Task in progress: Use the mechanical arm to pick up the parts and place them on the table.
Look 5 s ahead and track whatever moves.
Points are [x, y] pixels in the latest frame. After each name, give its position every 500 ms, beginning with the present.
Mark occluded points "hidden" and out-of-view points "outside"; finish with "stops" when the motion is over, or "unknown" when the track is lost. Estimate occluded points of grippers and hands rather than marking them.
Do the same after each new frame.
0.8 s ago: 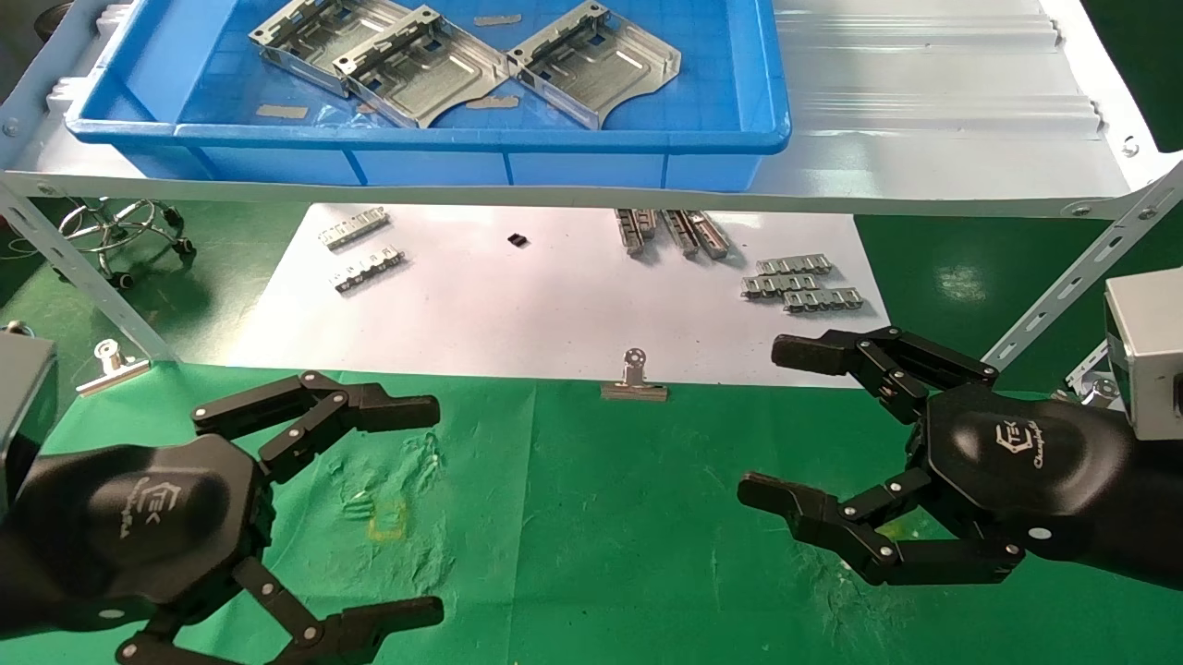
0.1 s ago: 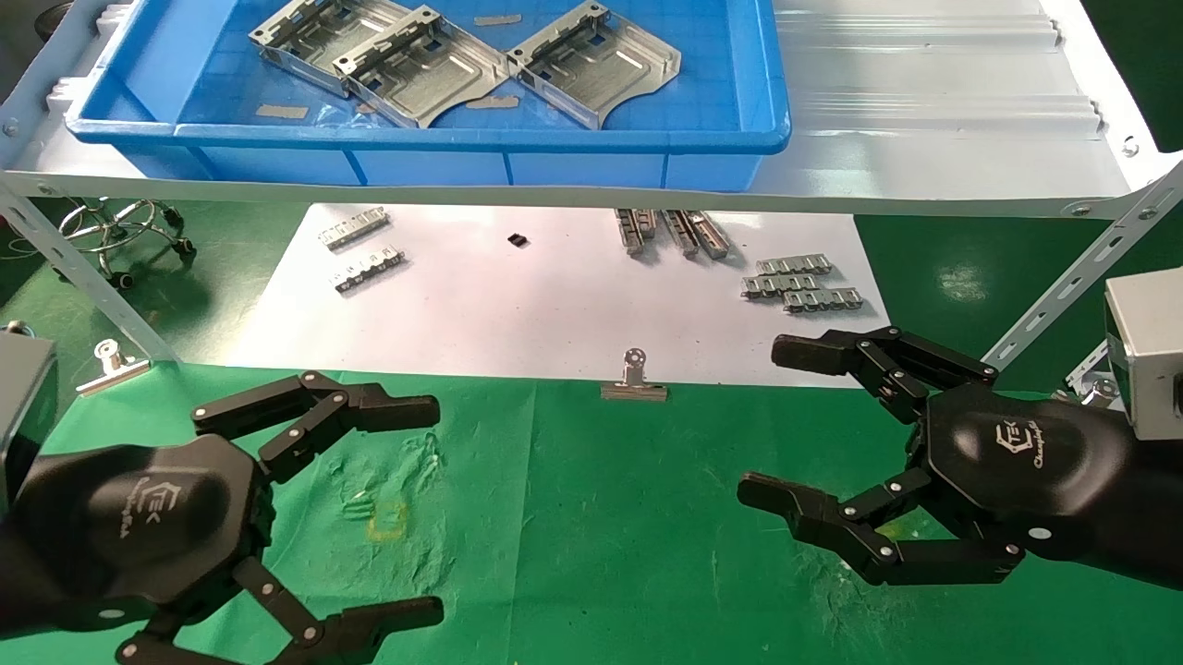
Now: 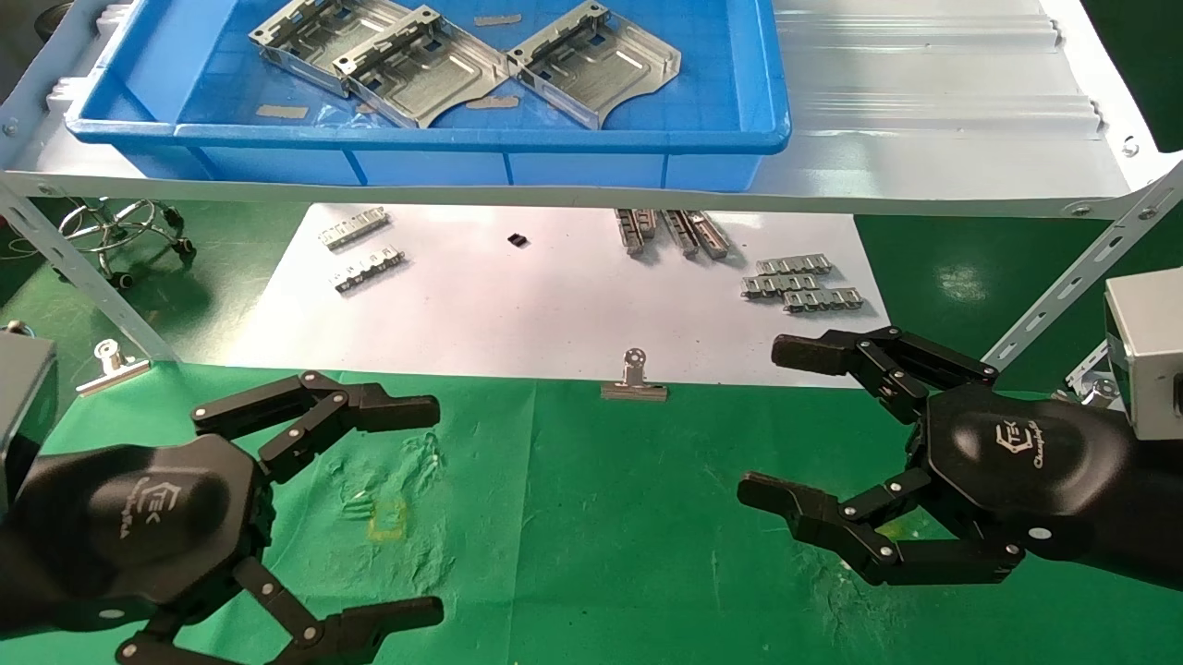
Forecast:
silver metal bracket: [423, 68] [423, 68] [423, 68] [423, 68] [423, 68] [423, 68] [423, 68] [423, 68] [423, 68] [423, 68] [447, 66]
silver metal bracket: [593, 63] [593, 63] [593, 63] [593, 63] [593, 63] [593, 63] [593, 63] [593, 63] [593, 63] [593, 63] [621, 74]
robot's left gripper: [387, 511] [387, 510] [391, 434] [397, 183] [386, 38] [356, 6] outside stops
robot's right gripper: [806, 421] [806, 421] [802, 420] [789, 417] [780, 415] stops

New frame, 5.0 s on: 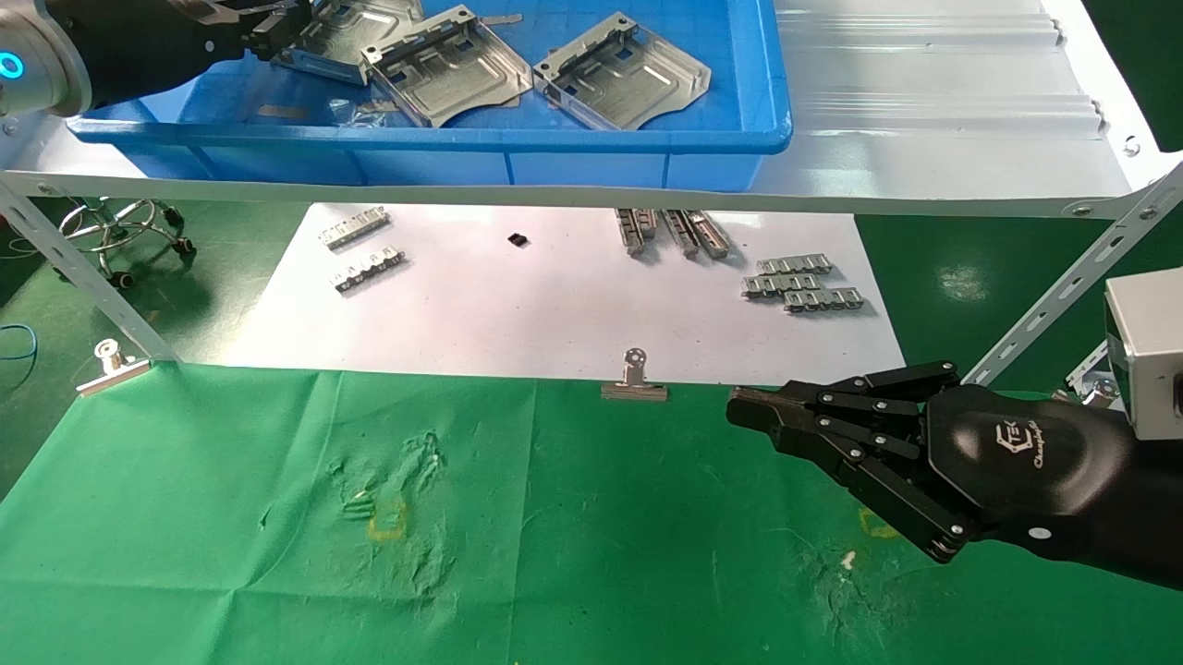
silver metal bracket: [346, 31] [373, 41] [401, 51] [419, 99] [396, 299] [383, 436] [373, 544] [379, 537] stops
robot's left gripper: outside outside outside [367, 3] [362, 230] [382, 455] [377, 475] [388, 474] [388, 461] [413, 407] [414, 412]

